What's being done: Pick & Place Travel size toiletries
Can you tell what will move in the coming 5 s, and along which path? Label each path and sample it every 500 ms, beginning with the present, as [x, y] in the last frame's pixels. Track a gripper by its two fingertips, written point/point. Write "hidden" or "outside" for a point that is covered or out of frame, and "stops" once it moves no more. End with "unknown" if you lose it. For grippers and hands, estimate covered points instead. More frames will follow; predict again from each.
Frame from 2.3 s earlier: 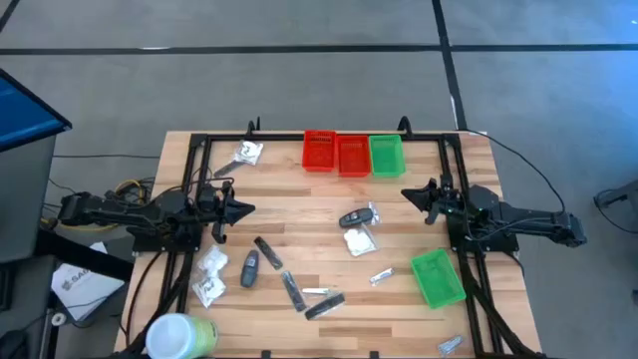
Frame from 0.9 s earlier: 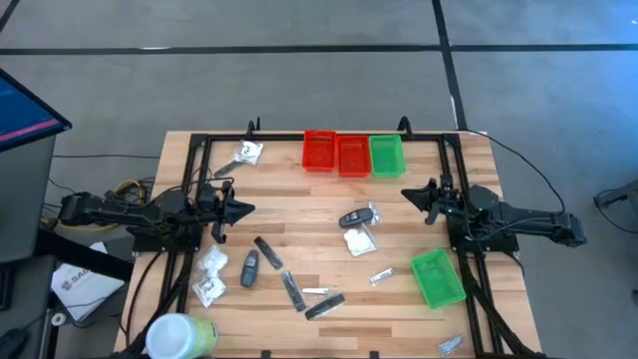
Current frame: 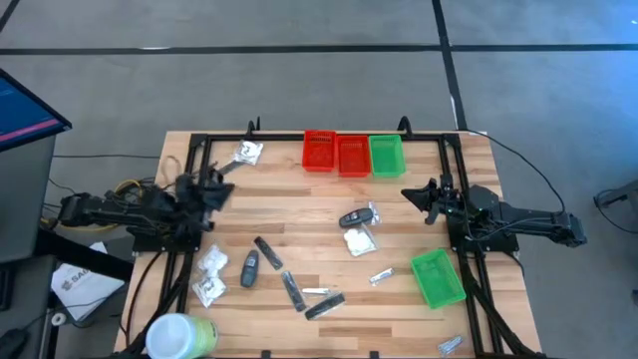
robot's left gripper: [236, 185]/[236, 186] [211, 173]/[211, 173] [226, 183]/[226, 183] [265, 180]/[265, 180] [270, 183]/[270, 183] [265, 190]/[265, 190] [249, 216]/[249, 216] [246, 224]/[246, 224] [270, 217]/[270, 217] stops
robot's right gripper: [401, 191]/[401, 191] [401, 191]/[401, 191] [401, 191]/[401, 191] [401, 191]/[401, 191] [401, 191]/[401, 191] [426, 164]/[426, 164] [444, 201]/[444, 201] [394, 207]/[394, 207] [358, 204]/[358, 204] [365, 202]/[365, 202] [359, 212]/[361, 205]

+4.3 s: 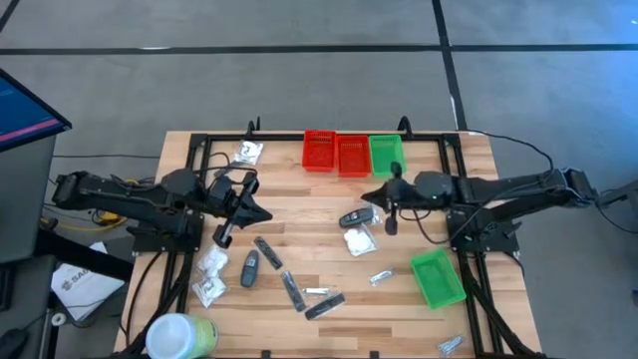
robot's right gripper: [361, 197]/[361, 197] [361, 209]/[361, 208] [362, 216]/[367, 203] [361, 220]/[367, 202] [361, 224]/[366, 204] [356, 224]/[360, 206] [356, 224]/[360, 206] [356, 224]/[360, 206] [357, 222]/[360, 209] [358, 221]/[360, 209] [352, 219]/[355, 207]

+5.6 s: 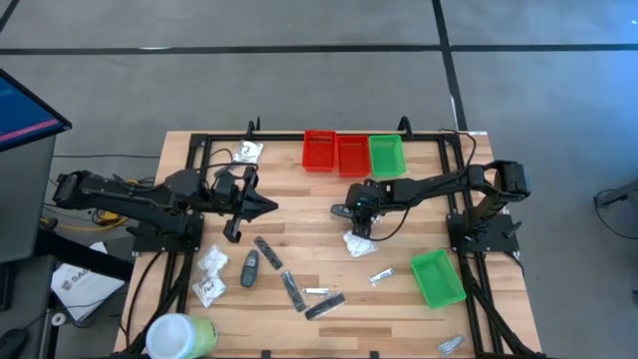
dark deodorant bottle: [348, 211] [347, 211] [347, 209] [353, 201] [367, 202] [388, 223] [419, 262] [440, 282] [438, 282] [433, 279] [431, 277]
robot's right gripper: [352, 218]/[355, 207] [352, 219]/[355, 207] [349, 217]/[352, 205] [354, 204]/[359, 193] [376, 204]/[382, 191] [393, 224]/[400, 212] [419, 269]/[429, 258] [445, 288]/[458, 281] [438, 286]/[450, 278] [434, 287]/[448, 278] [444, 282]/[458, 270]

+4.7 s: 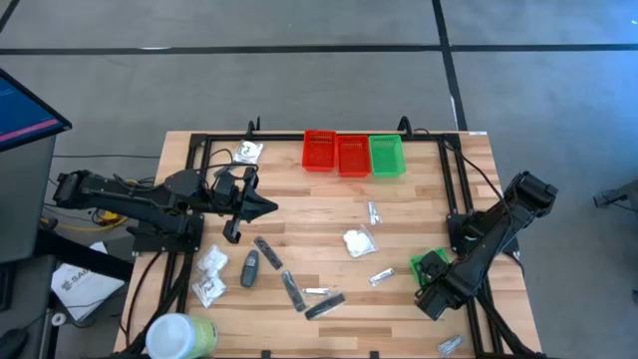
robot's left gripper: [278, 207]/[278, 207] [278, 207]/[278, 207] [281, 211]/[281, 212] [290, 211]/[290, 211] [320, 222]/[320, 222] [315, 231]/[315, 231] [314, 229]/[314, 229] [296, 219]/[296, 220] [292, 216]/[292, 216] stops
robot's right gripper: [438, 288]/[453, 278] [438, 273]/[452, 260] [392, 252]/[402, 238] [367, 236]/[378, 222] [351, 240]/[359, 226] [364, 213]/[373, 203] [357, 220]/[360, 207] [370, 199]/[381, 194] [362, 209]/[375, 202] [366, 214]/[378, 208] [368, 213]/[375, 210]

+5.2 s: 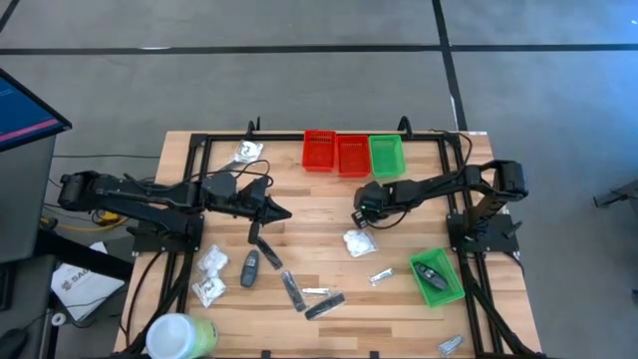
small wrapped white tube: hidden [373, 210] hidden hidden hidden [379, 162] stops
robot's left gripper: [292, 216]/[292, 216] [292, 216]/[292, 216] [292, 216]/[292, 216] [292, 217]/[292, 217] [292, 217]/[292, 217] [292, 217]/[292, 217] [292, 217]/[292, 217] [292, 217]/[292, 217] [292, 217]/[292, 217] [292, 217]/[292, 217] [289, 228]/[289, 228]
robot's right gripper: [370, 212]/[373, 211] [367, 203]/[370, 201] [374, 162]/[377, 160] [374, 151]/[376, 150] [378, 162]/[381, 161] [377, 164]/[382, 163] [373, 161]/[385, 156] [361, 143]/[373, 137] [346, 160]/[356, 150] [338, 193]/[345, 180] [332, 243]/[334, 226]

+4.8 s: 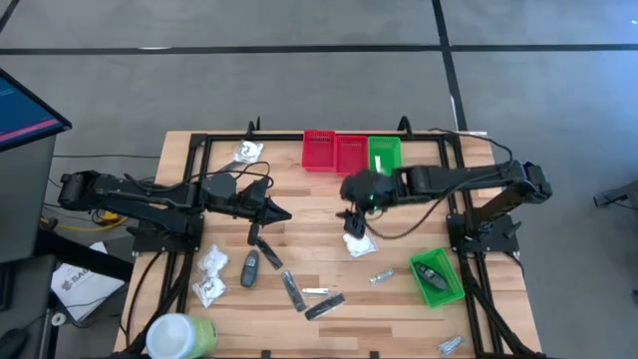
wrapped black comb: [325, 306] [325, 306] [325, 306] [325, 306] [325, 306] [325, 305] [323, 297] [325, 278] [325, 256] [324, 236] [319, 229]
small wrapped white tube: [317, 291] [317, 291] [317, 291] [317, 291] [317, 291] [314, 290] [311, 286] [308, 281] [303, 273] stops
robot's left gripper: [292, 217]/[292, 217] [286, 235]/[286, 235] [287, 232]/[286, 232] [287, 232]/[287, 232] [287, 231]/[287, 231] [287, 231]/[287, 231] [287, 231]/[287, 231] [287, 231]/[287, 231] [288, 230]/[288, 230] [288, 229]/[288, 230] [291, 212]/[291, 212]
robot's right gripper: [335, 217]/[340, 202] [337, 280]/[336, 264] [340, 300]/[340, 299] [342, 299]/[342, 299] [340, 300]/[340, 300] [337, 298]/[337, 298] [336, 281]/[336, 281] [341, 266]/[341, 266] [338, 247]/[338, 247] [338, 231]/[338, 231] [327, 228]/[327, 228]

